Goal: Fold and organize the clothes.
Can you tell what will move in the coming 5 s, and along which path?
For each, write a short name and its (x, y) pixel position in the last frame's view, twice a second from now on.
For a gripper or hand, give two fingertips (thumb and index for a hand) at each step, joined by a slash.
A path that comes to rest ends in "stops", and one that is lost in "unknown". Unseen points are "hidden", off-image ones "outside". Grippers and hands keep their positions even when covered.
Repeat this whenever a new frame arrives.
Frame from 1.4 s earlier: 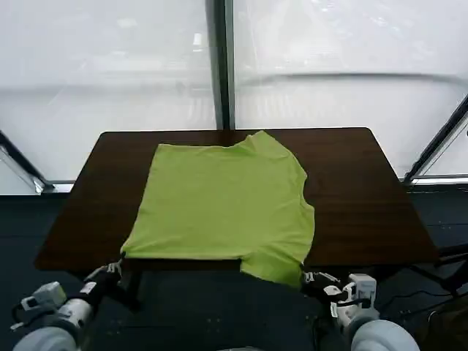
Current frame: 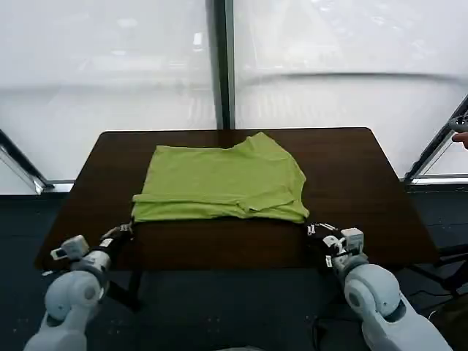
green t-shirt: (225, 183) (223, 199) (222, 205) (222, 205) (222, 205) (222, 205) (222, 204) (221, 202) (220, 200) (220, 204) (219, 218)
left gripper: (134, 219)/(132, 219) (122, 241)/(121, 241) (131, 220)/(103, 220) (146, 170)/(137, 174) (161, 158)/(153, 163) (159, 160)/(155, 163) (154, 161)/(153, 162) (149, 160)/(148, 161) (144, 159)/(143, 159) (139, 165)/(137, 166) (135, 209)/(134, 210)
right gripper: (303, 219)/(306, 219) (309, 235)/(312, 235) (296, 214)/(323, 208) (279, 160)/(290, 161) (261, 156)/(269, 159) (258, 157)/(263, 159) (262, 155)/(264, 156) (268, 152)/(269, 153) (273, 148)/(274, 149) (279, 151)/(280, 151) (293, 199)/(295, 200)
human hand: (464, 119)/(452, 138) (467, 127)/(461, 145) (467, 103)/(461, 111) (453, 86)/(437, 100) (437, 87)/(424, 101) (436, 90)/(423, 103) (438, 90)/(425, 104) (444, 88)/(430, 102) (450, 86)/(435, 100) (461, 90)/(444, 105) (463, 112)/(449, 127)

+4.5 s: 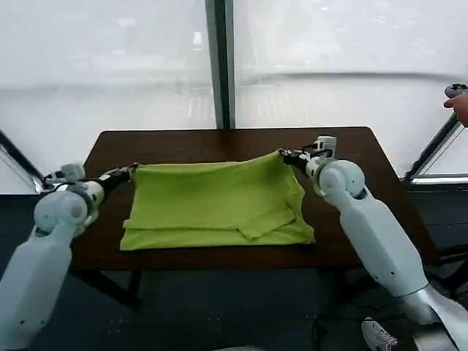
green t-shirt: (220, 204) (219, 218) (218, 221) stops
left gripper: (139, 165)/(137, 166) (135, 209)/(134, 210) (131, 218)/(125, 220) (130, 215)/(125, 218) (132, 205)/(129, 207) (134, 200)/(131, 203) (134, 199)/(130, 203) (135, 197)/(129, 204) (130, 210)/(123, 216) (135, 221)/(126, 227) (145, 222)/(134, 229)
right gripper: (279, 151)/(280, 151) (293, 199)/(295, 200) (288, 210)/(297, 207) (289, 206)/(298, 204) (294, 193)/(298, 192) (295, 182)/(303, 180) (293, 172)/(311, 167) (291, 162)/(318, 154) (310, 169)/(339, 159) (316, 173)/(347, 163) (315, 173)/(345, 163)
human hand: (461, 90)/(444, 105) (463, 112)/(449, 127) (463, 116)/(449, 130) (462, 115)/(447, 130) (459, 112)/(443, 126) (458, 110)/(442, 123) (460, 108)/(444, 121) (461, 106)/(446, 118) (450, 117)/(439, 128) (453, 123)/(445, 134) (456, 124)/(450, 136)

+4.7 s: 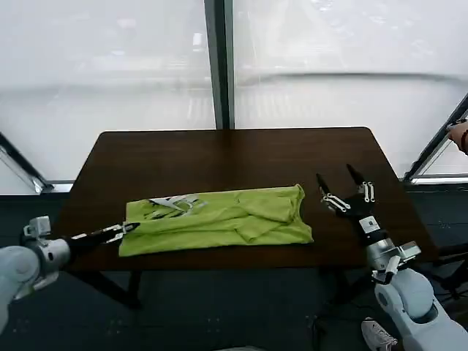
green t-shirt: (216, 220) (216, 220) (216, 220) (189, 219) (164, 218) (179, 217) (192, 215) (199, 215) stops
left gripper: (140, 224)/(129, 230) (148, 220)/(137, 228) (146, 224)/(143, 226) (115, 218)/(112, 220) (93, 204)/(91, 206) (142, 200)/(140, 203) (186, 199)/(184, 201) (218, 202)/(216, 203) (240, 213)/(238, 213) (246, 202)/(226, 201) (201, 191)/(175, 190)
right gripper: (316, 173)/(347, 163) (314, 173)/(344, 163) (312, 170)/(342, 161) (311, 169)/(342, 161) (311, 168)/(341, 161) (323, 180)/(355, 175) (329, 185)/(361, 182) (329, 187)/(361, 184) (324, 187)/(356, 183) (296, 189)/(325, 179) (247, 200)/(272, 185)
human hand: (456, 124)/(448, 135) (457, 124)/(450, 136) (457, 124)/(450, 137) (448, 114)/(438, 128) (462, 110)/(453, 124) outside outside outside outside outside outside

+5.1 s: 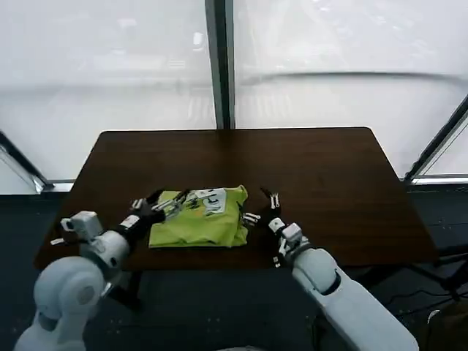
green t-shirt: (198, 218) (198, 218) (198, 218) (198, 218) (198, 218) (200, 218) (183, 216) (128, 210) (132, 203) (200, 207) (212, 208)
left gripper: (190, 189)/(163, 189) (182, 193)/(157, 193) (170, 198)/(153, 201) (162, 205)/(153, 212) (172, 211)/(160, 220) (175, 216)/(173, 218) (154, 213)/(151, 215) (123, 197)/(121, 199) (154, 185)/(151, 186) (215, 190)/(197, 187) (196, 192)/(173, 189)
right gripper: (237, 203)/(260, 186) (245, 191)/(269, 177) (279, 189)/(306, 179) (318, 194)/(348, 186) (323, 194)/(354, 186) (322, 194)/(353, 186) (317, 193)/(347, 187) (316, 189)/(346, 184) (323, 197)/(357, 192) (302, 209)/(331, 205) (257, 215)/(282, 215)
human hand: outside outside outside (457, 119)/(449, 130) (464, 125)/(459, 136) (466, 126)/(461, 137) (461, 108)/(449, 120) outside outside outside outside

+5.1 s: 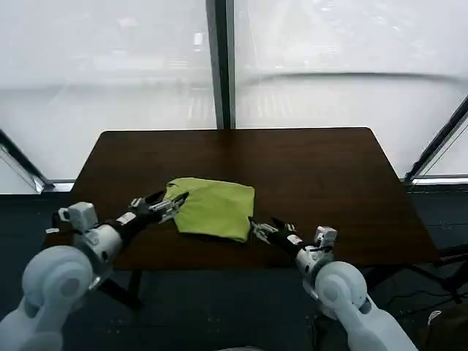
green t-shirt: (212, 208) (211, 207) (211, 205) (212, 205) (212, 205) (219, 204) (230, 200) stops
left gripper: (189, 192)/(166, 189) (184, 209)/(159, 206) (184, 226)/(158, 222) (204, 243)/(178, 236) (217, 244)/(190, 238) (216, 232)/(190, 227) (209, 217)/(187, 215) (211, 229)/(189, 224) (222, 244)/(200, 237) (228, 238)/(204, 232) (227, 220)/(209, 217)
right gripper: (248, 216)/(271, 216) (246, 214)/(258, 215) (244, 211)/(247, 214) (245, 208)/(248, 210) (245, 207)/(247, 209) (253, 204)/(255, 206) (268, 198)/(270, 201) (262, 202)/(264, 203) (248, 207)/(251, 209) (249, 208)/(251, 210) (254, 208)/(256, 209)

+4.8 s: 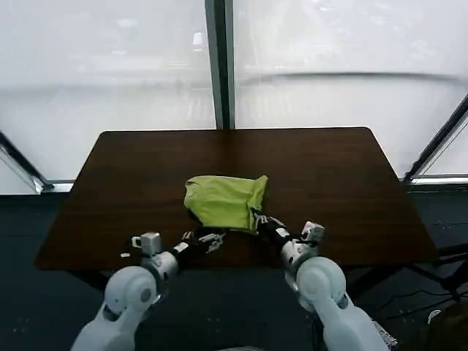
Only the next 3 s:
green t-shirt: (226, 203) (230, 199) (238, 200) (245, 200) stops
left gripper: (229, 230)/(205, 223) (225, 205)/(215, 208) (203, 195)/(186, 194) (181, 185)/(157, 181) (160, 184)/(131, 181) (148, 215)/(118, 211) (149, 233)/(116, 230)
right gripper: (251, 208)/(253, 209) (258, 208)/(260, 210) (272, 204)/(285, 201) (285, 199)/(309, 192) (311, 190)/(341, 185) (329, 210)/(361, 205) (323, 230)/(355, 225)

